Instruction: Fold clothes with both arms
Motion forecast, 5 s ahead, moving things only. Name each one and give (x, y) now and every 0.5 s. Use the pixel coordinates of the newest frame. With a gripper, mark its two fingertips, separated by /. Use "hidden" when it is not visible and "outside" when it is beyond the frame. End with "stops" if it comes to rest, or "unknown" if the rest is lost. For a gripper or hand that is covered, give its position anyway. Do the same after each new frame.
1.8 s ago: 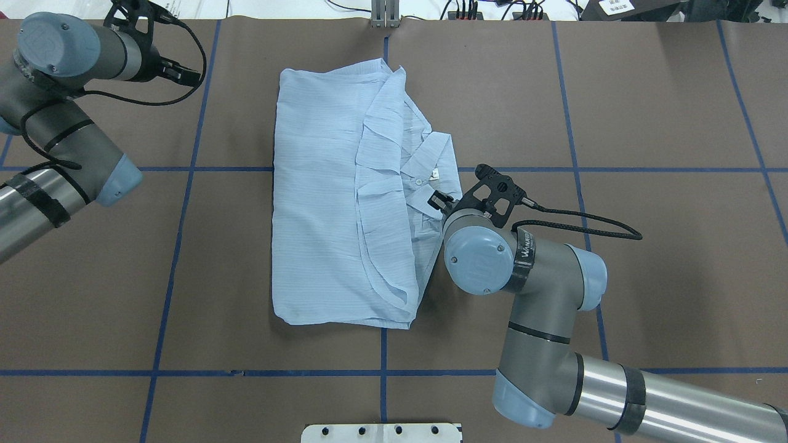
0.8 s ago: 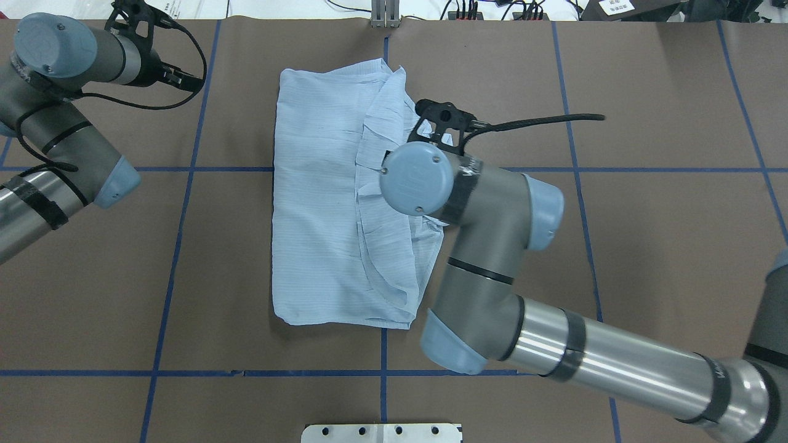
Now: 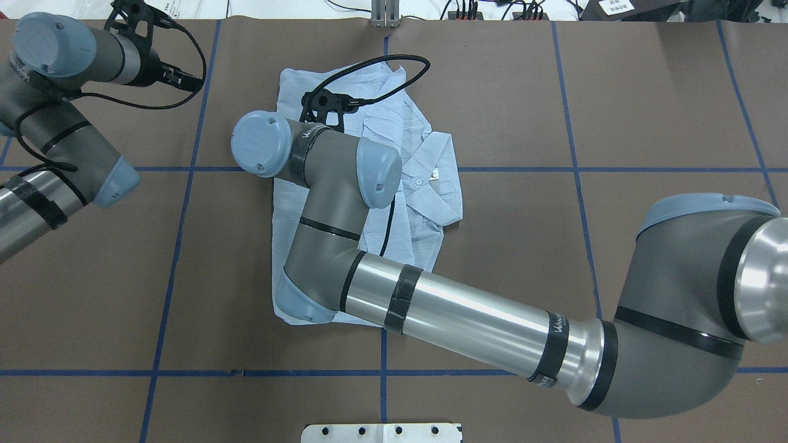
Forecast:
robot's left gripper: (157, 64)/(198, 83) (157, 64)/(197, 83) (157, 65)/(197, 83) (157, 64)/(197, 83) (152, 68)/(193, 86) (151, 70)/(191, 88) (156, 73)/(196, 91) (188, 107)/(227, 119) (238, 212)/(278, 218) (259, 289)/(303, 287) (269, 306)/(303, 300)
robot's right gripper: (338, 167)/(380, 171) (342, 188)/(382, 189) (351, 189)/(390, 189) (364, 191)/(402, 189) (389, 185)/(426, 178) (464, 184)/(503, 172) (510, 173)/(557, 158) (489, 177)/(538, 173) (483, 192)/(529, 201) (478, 199)/(523, 210) (475, 203)/(520, 213)

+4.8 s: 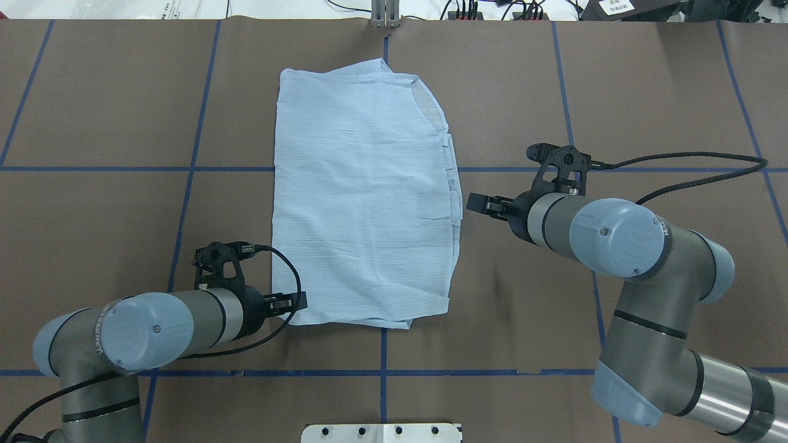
robot's left gripper: (265, 304)/(305, 299) (272, 308)/(304, 303) (287, 309)/(299, 307) (295, 308)/(295, 307) (297, 307)/(298, 307) (298, 305)/(299, 305) (299, 305)/(299, 305) (299, 305)/(299, 305) (299, 305)/(300, 305) (303, 302)/(304, 302) (307, 308)/(307, 308)
robot's right gripper: (476, 202)/(521, 212) (474, 205)/(519, 215) (472, 207)/(517, 217) (458, 215)/(501, 232) (421, 251)/(458, 278) (393, 284)/(426, 311) (389, 298)/(421, 325) (389, 297)/(416, 321) (395, 303)/(398, 306) (399, 297)/(399, 297) (419, 306)/(419, 306)

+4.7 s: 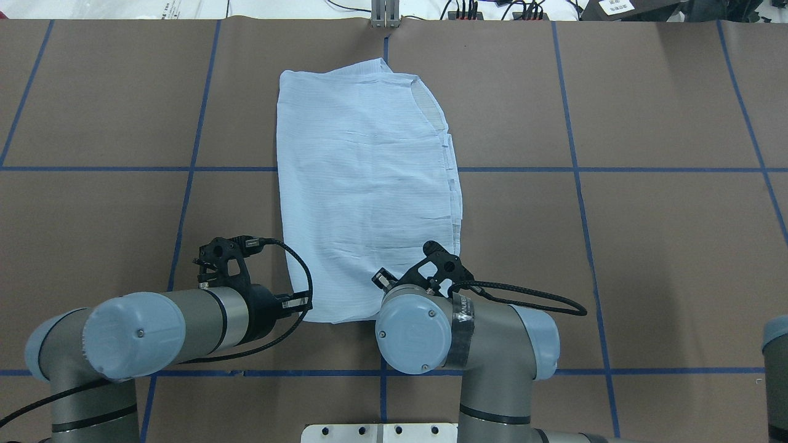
light blue shirt: (367, 194) (370, 218) (370, 233) (367, 204) (366, 193) stops
robot's left gripper: (306, 301)/(306, 301) (303, 314)/(303, 313) (302, 299)/(303, 299) (285, 201)/(286, 201) (278, 138)/(278, 138) (284, 130)/(285, 130) (284, 132)/(285, 132) (283, 133)/(284, 133) (267, 126)/(297, 127) (258, 124)/(301, 124) (255, 121)/(298, 121)
robot's right gripper: (404, 294)/(404, 294) (427, 320)/(428, 320) (424, 309)/(424, 310) (403, 228)/(403, 228) (380, 157)/(380, 158) (381, 131)/(381, 131) (381, 130)/(381, 130) (381, 130)/(381, 130) (366, 117)/(389, 130) (363, 132)/(402, 151) (382, 158)/(418, 173)

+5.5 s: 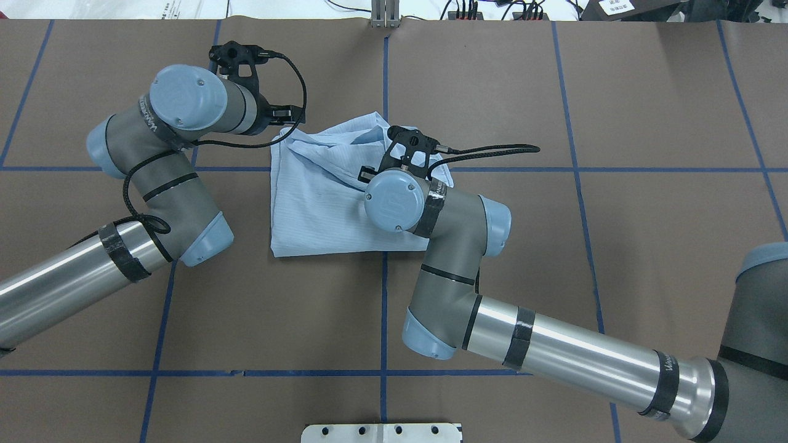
robot's left gripper: (254, 119)/(297, 119) (254, 119)/(297, 119) (254, 119)/(297, 119) (251, 120)/(294, 120) (251, 120)/(294, 120) (251, 120)/(294, 120) (250, 121)/(293, 121) (249, 122)/(292, 122) (249, 122)/(292, 123) (249, 122)/(292, 122) (236, 126)/(279, 129)
robot's right gripper: (382, 176)/(413, 187) (396, 185)/(396, 185) (403, 169)/(403, 169) (422, 141)/(422, 141) (405, 129)/(426, 137) (402, 143)/(446, 158) (415, 205)/(461, 217) (416, 224)/(459, 235) (414, 224)/(456, 235) (415, 221)/(459, 231) (444, 186)/(494, 193)

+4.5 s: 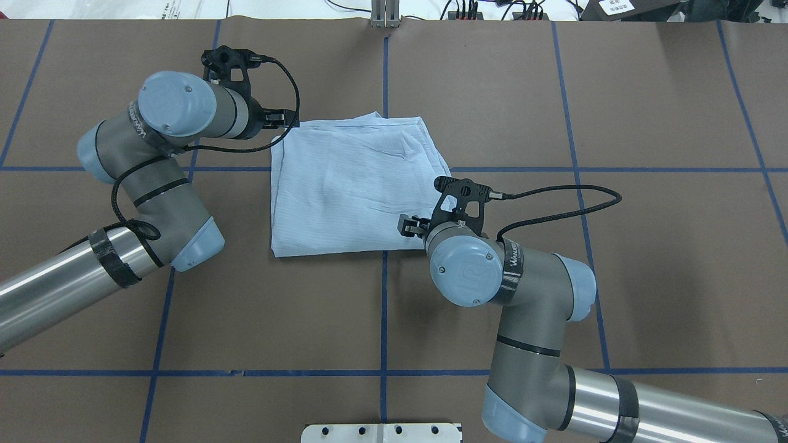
robot's left gripper: (249, 122)/(292, 122) (231, 125)/(274, 129) (102, 89)/(148, 110) outside outside outside outside outside outside outside outside
robot's right gripper: (416, 220)/(461, 230) (449, 180)/(500, 186) (578, 111)/(630, 107) (769, 97)/outside outside outside outside outside outside outside outside

